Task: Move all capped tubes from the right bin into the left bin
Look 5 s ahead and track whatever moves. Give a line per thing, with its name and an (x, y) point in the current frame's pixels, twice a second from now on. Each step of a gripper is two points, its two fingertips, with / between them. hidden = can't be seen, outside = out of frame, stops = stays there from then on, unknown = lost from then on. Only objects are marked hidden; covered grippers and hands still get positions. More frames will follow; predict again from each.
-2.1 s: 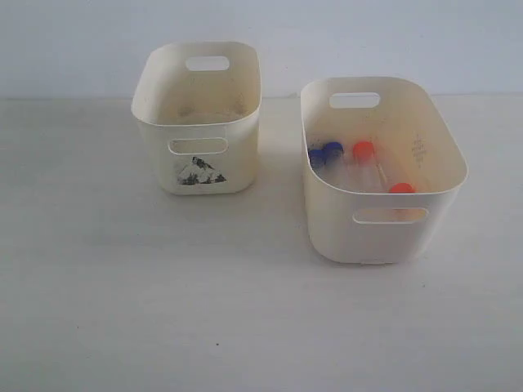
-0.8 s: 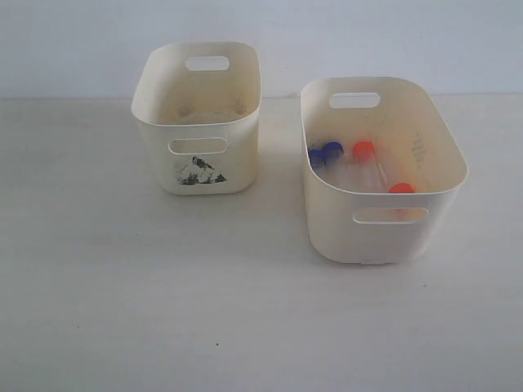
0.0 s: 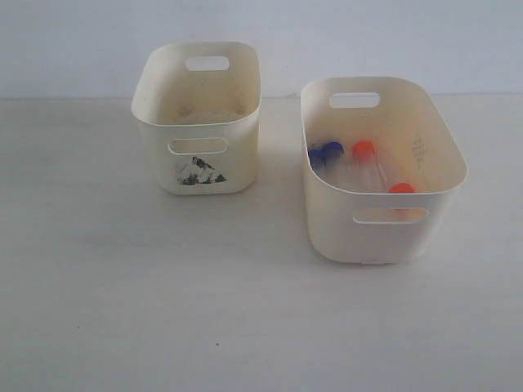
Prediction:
robot's right gripper: outside outside outside (439, 32)/(441, 31) (405, 85)/(406, 84) (359, 97)/(360, 97) (364, 146)/(365, 146) (353, 135)/(353, 135) (357, 151)/(358, 151) (356, 171)/(357, 171) (356, 182)/(359, 182)

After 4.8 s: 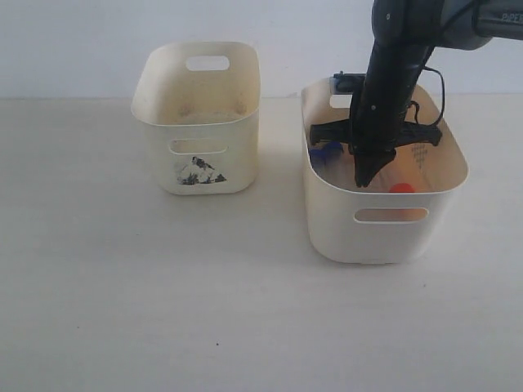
blue-capped clear tube: (338, 168) (338, 168) (338, 168) (340, 169) (344, 171) (349, 151) (319, 104) (236, 65) (196, 97) (191, 138) (191, 146)
orange-capped clear tube: (368, 167) (368, 167) (368, 167) (368, 167) hidden hidden (361, 167) (353, 167) (341, 167) (337, 167) (337, 167)
robot's right gripper: (360, 181)/(361, 181) (338, 181)/(372, 181) (326, 169)/(358, 171) (326, 186)/(358, 188) (331, 182)/(352, 184) (337, 181)/(358, 182) (314, 94)/(338, 97) (193, 49)/(216, 50) (182, 68)/(219, 67) (322, 113)/(322, 113) (356, 132)/(356, 132)

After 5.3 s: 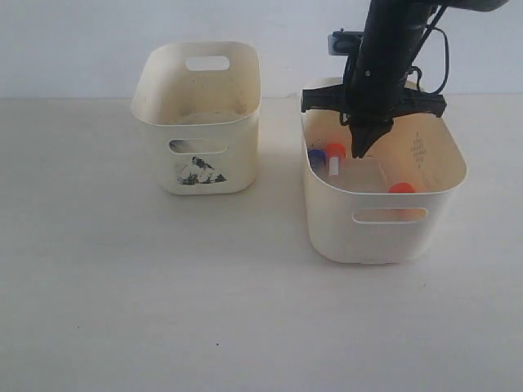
orange-capped clear tube: (337, 167) (337, 167) (337, 167) (337, 167) (337, 167) (346, 171) (351, 130) hidden (197, 134) hidden hidden
robot's right gripper: (354, 152)/(354, 152) (364, 156)/(364, 156) (359, 179)/(359, 179) (333, 179)/(371, 180) (327, 182)/(366, 184) (337, 189)/(358, 191) (340, 172)/(363, 173) (247, 77)/(270, 83) (186, 59)/(216, 62) (216, 73)/(216, 73) (358, 96)/(359, 96)

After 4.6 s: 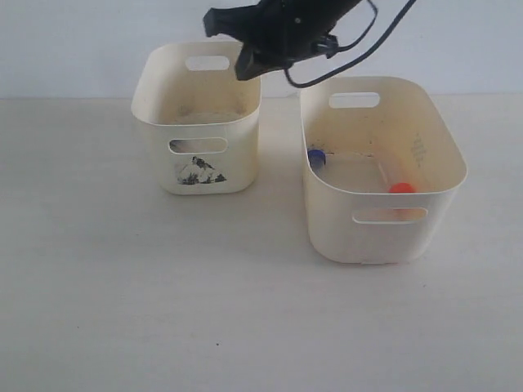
robot's right gripper: (237, 70)/(237, 70) (365, 96)/(365, 96) (373, 138)/(373, 138) (371, 175)/(372, 175) (358, 177)/(358, 177) (356, 182)/(356, 182) (349, 170)/(349, 170) (344, 167)/(345, 167) (339, 178)/(339, 178) (308, 163)/(346, 174) (301, 171)/(338, 186)

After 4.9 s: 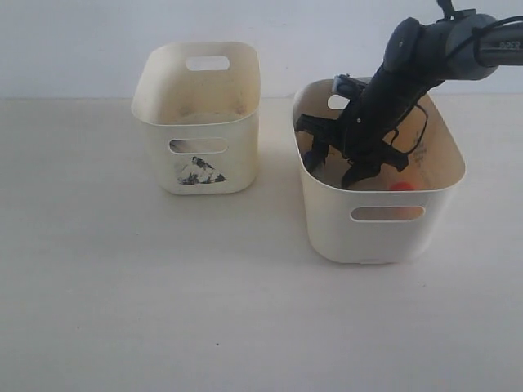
blue-capped clear tube: (320, 173) (330, 174) (321, 153) (291, 107) (262, 60) (220, 79) (197, 115) (216, 113) stops
robot's right gripper: (305, 172)/(339, 185) (306, 176)/(343, 187) (321, 182)/(341, 187) (324, 178)/(345, 182) (267, 45)/(288, 54) (190, 9)/(238, 16) (229, 16)/(229, 16) (353, 116)/(353, 116) (362, 137)/(363, 137) (366, 163)/(366, 163) (369, 178)/(369, 178)

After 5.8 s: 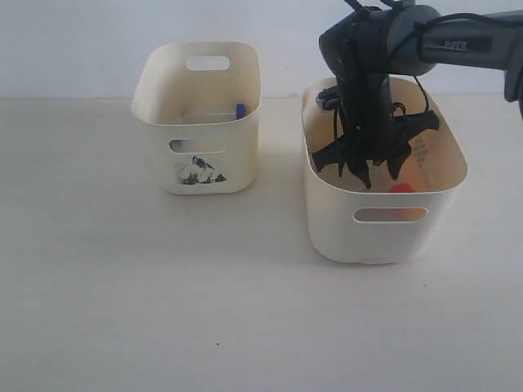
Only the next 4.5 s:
orange-capped clear tube: (395, 176) (395, 176) (373, 176) (368, 176) (366, 164) (340, 98) (249, 50) (202, 95) (220, 119) (220, 119)
robot's right gripper: (368, 185)/(392, 176) (352, 194)/(410, 178) (351, 203)/(394, 193) (357, 204)/(384, 198) (354, 202)/(381, 197) (332, 117)/(364, 114) (202, 40)/(232, 48) (184, 64)/(195, 64) (295, 35)/(296, 34) outside

